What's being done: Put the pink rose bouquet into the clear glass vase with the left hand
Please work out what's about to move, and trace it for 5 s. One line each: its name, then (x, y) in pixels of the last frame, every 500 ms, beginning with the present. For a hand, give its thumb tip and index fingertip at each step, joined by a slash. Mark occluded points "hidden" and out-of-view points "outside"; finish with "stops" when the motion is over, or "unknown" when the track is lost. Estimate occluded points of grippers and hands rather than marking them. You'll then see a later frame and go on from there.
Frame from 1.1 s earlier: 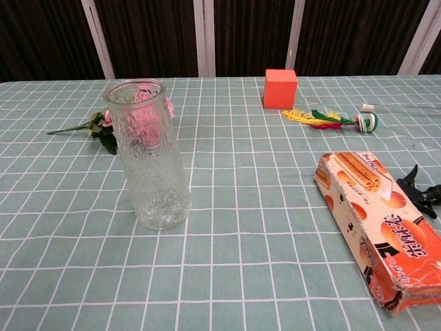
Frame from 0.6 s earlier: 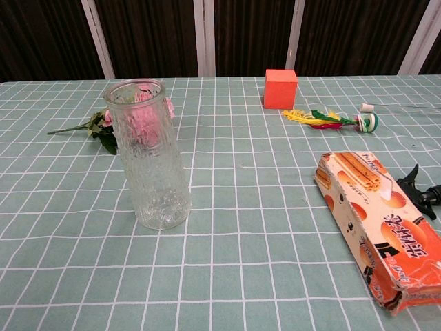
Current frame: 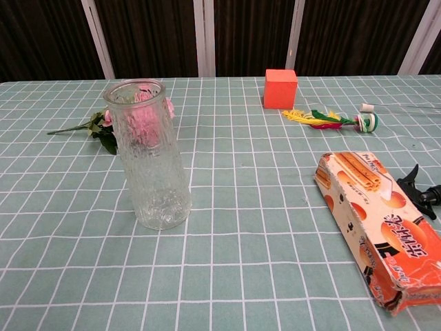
pink rose bouquet: (124, 121) (124, 121) (124, 121) (124, 121) (124, 121) (125, 120) (125, 117) (114, 91) (58, 40) (43, 14) (85, 16)
left five-fingered robot hand: outside outside outside (77, 135)/(89, 80) (107, 143)/(128, 90) (120, 142)/(143, 98) (122, 134)/(142, 100) (103, 106)/(120, 71) outside outside outside

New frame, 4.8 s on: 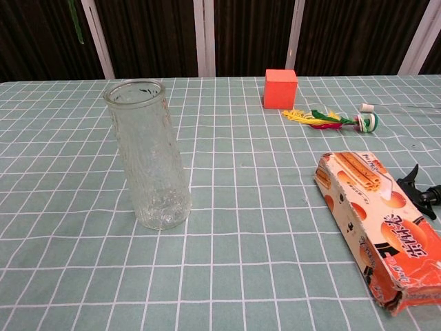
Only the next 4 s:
pink rose bouquet: (74, 15) (107, 17) (112, 24) (124, 27) (133, 38) (140, 53) (141, 56) stops
left five-fingered robot hand: outside outside outside outside (131, 11)/(116, 6) (131, 39)/(111, 23) (89, 42)/(71, 21) outside outside

